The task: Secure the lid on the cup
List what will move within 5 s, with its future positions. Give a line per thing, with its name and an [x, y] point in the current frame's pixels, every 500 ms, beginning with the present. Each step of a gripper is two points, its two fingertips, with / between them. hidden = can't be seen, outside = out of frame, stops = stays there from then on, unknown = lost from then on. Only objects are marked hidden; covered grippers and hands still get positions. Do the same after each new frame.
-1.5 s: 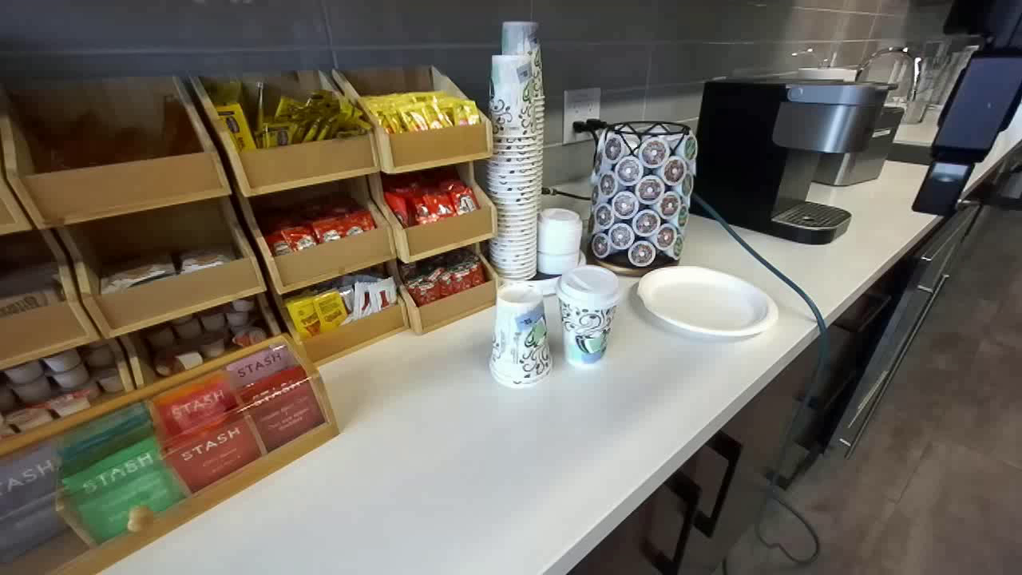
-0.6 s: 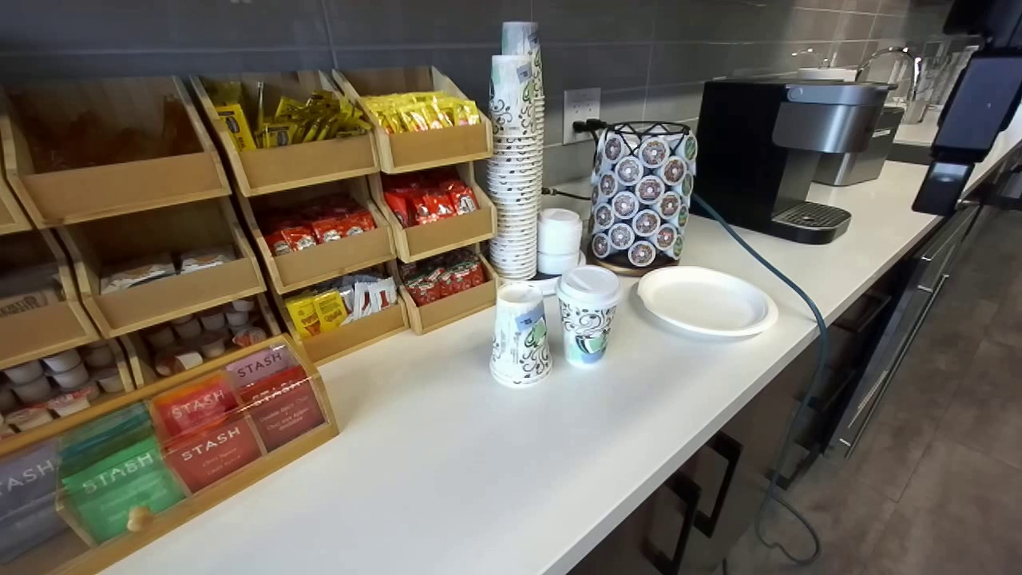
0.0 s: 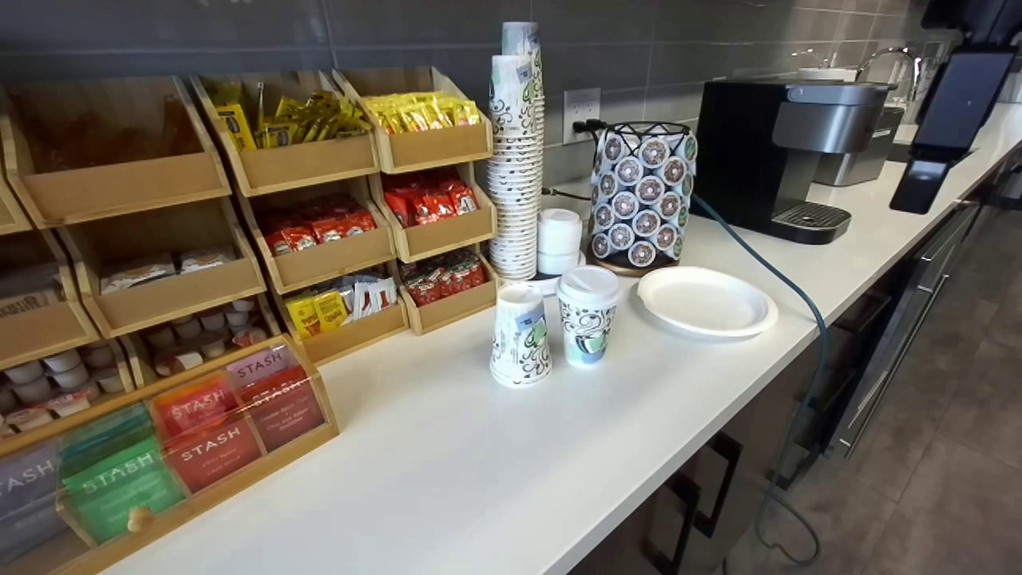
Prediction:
gripper: [914, 183]/[906, 210] [781, 198]/[770, 229] [686, 221]/[664, 249] [639, 236]/[614, 258] [617, 238]/[593, 259] [616, 232]/[586, 257] [615, 232]/[585, 257] [605, 244]/[583, 264] [598, 257]/[577, 277] [598, 261]/[578, 281] [595, 265]/[577, 285]

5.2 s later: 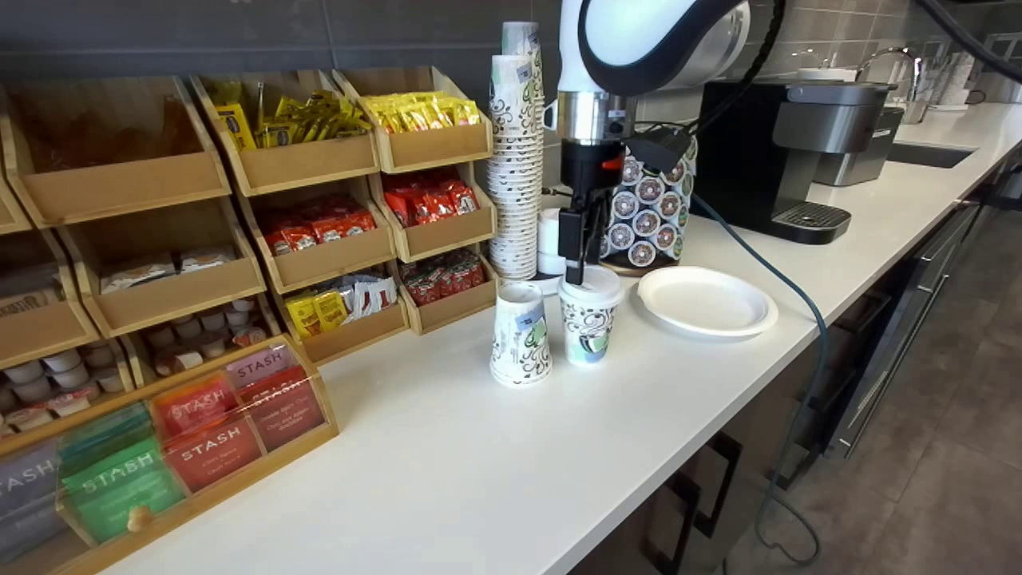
gripper: [591, 262]/[576, 282] [604, 246]/[604, 267] [598, 243]/[620, 264] [590, 247]/[630, 262] [586, 247]/[633, 262] [566, 247]/[616, 264] [562, 253]/[606, 267] [561, 262]/[595, 273] [558, 263]/[593, 277] [560, 256]/[596, 270] [577, 253]/[616, 267]

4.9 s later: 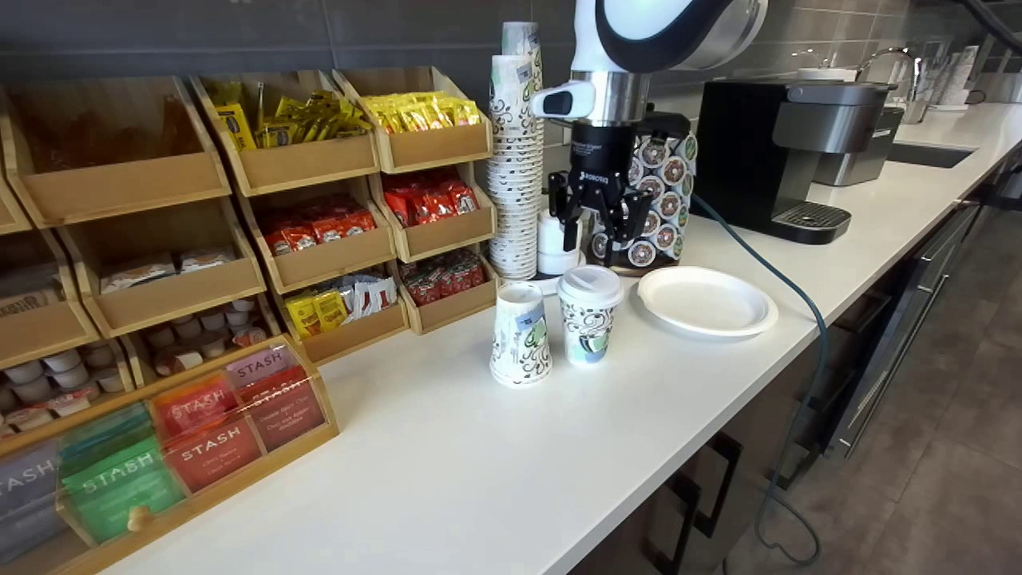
gripper: [572, 251]/[610, 265] [579, 262]/[617, 277] [573, 265]/[611, 282] [569, 271]/[608, 287] [570, 276]/[611, 292] [567, 280]/[607, 292] [557, 269]/[602, 282] [554, 254]/[604, 269] [568, 263]/[613, 274] [570, 270]/[614, 280] [570, 273]/[614, 283]

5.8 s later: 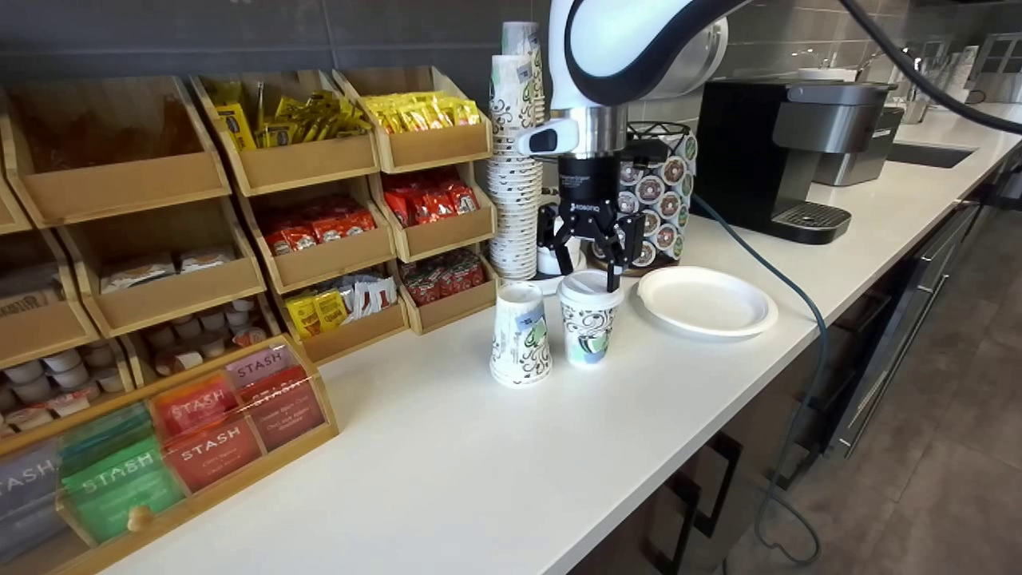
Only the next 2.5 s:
gripper: [569, 280]/[612, 290] [569, 295]/[610, 304] [564, 294]/[606, 303] [555, 265]/[602, 277] [558, 241]/[612, 254] [616, 232]/[669, 243]

